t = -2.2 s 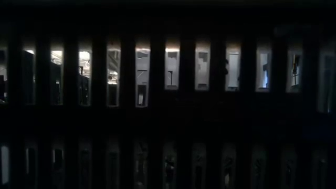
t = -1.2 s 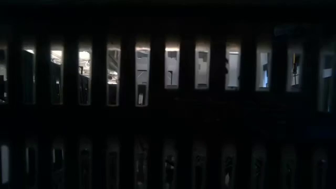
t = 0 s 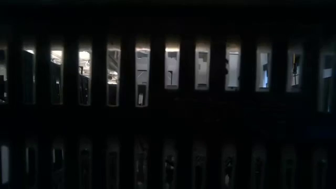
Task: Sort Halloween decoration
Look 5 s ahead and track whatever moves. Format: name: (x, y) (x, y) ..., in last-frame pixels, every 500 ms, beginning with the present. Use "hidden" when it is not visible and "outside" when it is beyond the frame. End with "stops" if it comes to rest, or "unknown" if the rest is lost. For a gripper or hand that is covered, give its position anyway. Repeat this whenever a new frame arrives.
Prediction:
black slotted plastic crate: (168, 102) (168, 102) (171, 102) (176, 102) (181, 102) stops

